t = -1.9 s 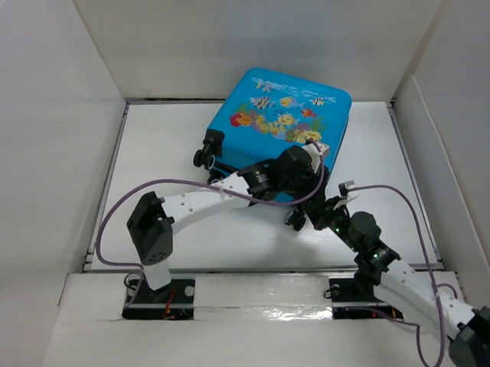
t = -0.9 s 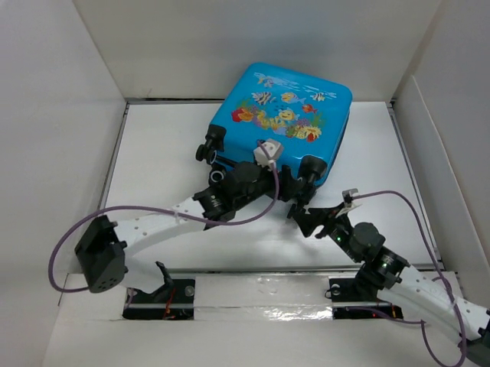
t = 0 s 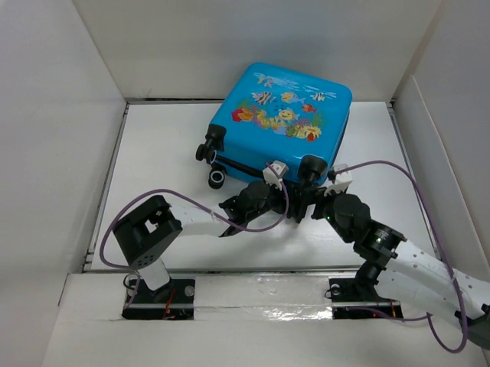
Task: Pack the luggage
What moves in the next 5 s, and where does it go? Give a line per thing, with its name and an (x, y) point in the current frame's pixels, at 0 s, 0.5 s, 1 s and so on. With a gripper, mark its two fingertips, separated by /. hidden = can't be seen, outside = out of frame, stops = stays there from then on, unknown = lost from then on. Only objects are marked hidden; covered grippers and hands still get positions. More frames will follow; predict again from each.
robot's left gripper: (290, 194)/(302, 200) (300, 190)/(305, 192) (301, 192)/(308, 195) (303, 190)/(303, 190) (295, 187)/(295, 187) (294, 191)/(300, 194) (309, 197)/(320, 204) (313, 198)/(314, 198) (281, 192)/(281, 192) (249, 189)/(249, 189) (248, 186)/(248, 186)
robot's right gripper: (294, 195)/(319, 190) (303, 186)/(328, 184) (304, 180)/(330, 180) (297, 173)/(320, 176) (311, 166)/(323, 170) (326, 178)/(337, 180) (318, 178)/(330, 179) (310, 181)/(323, 181) (312, 189)/(312, 189) (311, 199)/(324, 195) (288, 197)/(311, 191)

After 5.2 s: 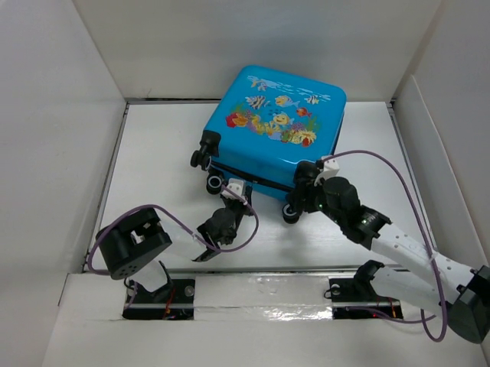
blue suitcase with fish print: (274, 135) (280, 137) (291, 144) (295, 146) (295, 147) (290, 145) (279, 140) stops
robot's left gripper: (248, 186)/(248, 186) (232, 185)/(232, 185) (204, 198)/(204, 198) (212, 181)/(219, 180) (225, 175)/(244, 177) (244, 188)/(256, 191) (268, 206)/(279, 211) (255, 195)/(274, 203) (226, 206)/(229, 206) (243, 216)/(245, 216) (257, 218)/(259, 219)
robot's right gripper: (288, 194)/(306, 191) (316, 187)/(336, 187) (343, 179)/(363, 182) (349, 180)/(370, 183) (345, 160)/(373, 161) (339, 150)/(361, 151) (323, 133)/(345, 129) (303, 169)/(306, 167) (266, 222)/(273, 211) (263, 213)/(267, 208) (255, 212)/(257, 209)

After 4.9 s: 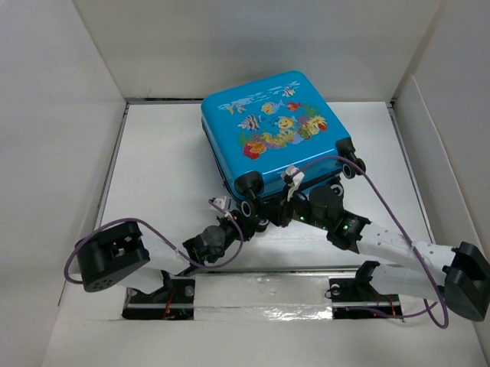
robot's left gripper: (255, 216)/(257, 217) (247, 213)/(249, 213) (244, 210)/(247, 211) (241, 211)/(244, 211) (239, 211)/(241, 211) (237, 210)/(239, 211) (252, 196)/(254, 196) (268, 197)/(269, 198) (247, 216)/(253, 218) (260, 221)/(274, 232) (267, 218)/(281, 229)
robot's right gripper: (256, 212)/(259, 209) (252, 210)/(254, 207) (251, 212)/(256, 205) (263, 209)/(265, 208) (255, 206)/(262, 203) (255, 206)/(255, 206) (274, 214)/(274, 214) (269, 220)/(269, 220) (275, 220)/(275, 220) stops

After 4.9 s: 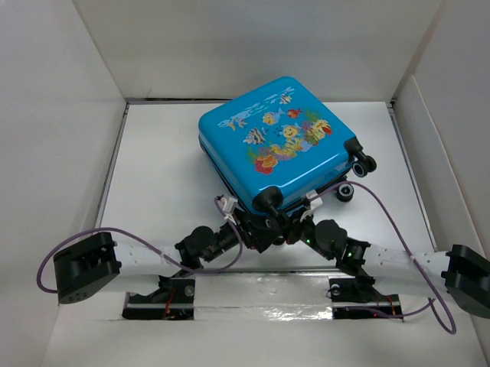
blue suitcase with fish print: (279, 149) (279, 149) (279, 149) (279, 146) (278, 139) (281, 138) (286, 143) stops
robot's left gripper: (266, 217)/(279, 229) (271, 218)/(278, 223) (267, 218)/(276, 222) (267, 217)/(277, 222) (262, 204)/(273, 208) (267, 192)/(278, 195) (271, 205)/(280, 209) stops
robot's right gripper: (272, 222)/(272, 222) (272, 222)/(272, 222) (270, 222)/(270, 222) (266, 223)/(266, 223) (249, 211)/(249, 211) (230, 217)/(241, 214) (250, 242)/(262, 230) (260, 226)/(277, 213) (262, 225)/(281, 214) (270, 223)/(294, 215) (259, 223)/(282, 211)

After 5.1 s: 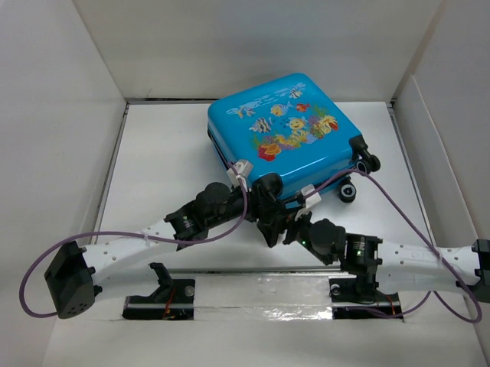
robot's left gripper: (271, 204)/(280, 207) (269, 203)/(278, 206) (244, 204)/(247, 204) (247, 220)/(253, 221) (251, 209)/(254, 209) (245, 206)/(250, 205) (247, 204)/(248, 204) (237, 203)/(237, 203) (226, 200)/(228, 200) (251, 212)/(260, 217) (252, 212)/(252, 212)
robot's right gripper: (258, 222)/(280, 210) (263, 211)/(276, 205) (258, 212)/(271, 206) (255, 212)/(267, 207) (250, 214)/(262, 208) (245, 213)/(257, 208) (245, 211)/(257, 206) (251, 213)/(262, 209) (257, 220)/(268, 214) stops

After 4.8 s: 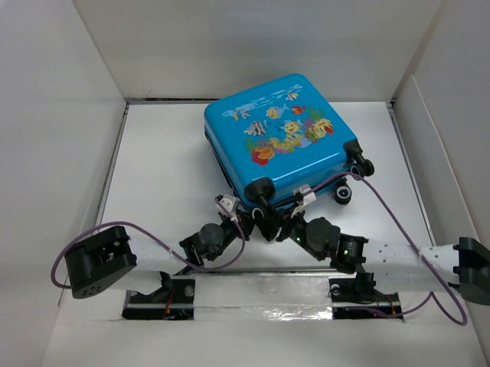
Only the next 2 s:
blue suitcase with fish print: (281, 145) (282, 145) (276, 148) (275, 148) (267, 151)
robot's left gripper: (256, 213)/(256, 213) (231, 202)/(231, 202) (206, 181)/(206, 181) (210, 199)/(211, 199) (169, 179)/(185, 176)
robot's right gripper: (254, 219)/(265, 213) (257, 220)/(268, 214) (242, 223)/(254, 216) (238, 223)/(250, 215) (208, 234)/(230, 214)

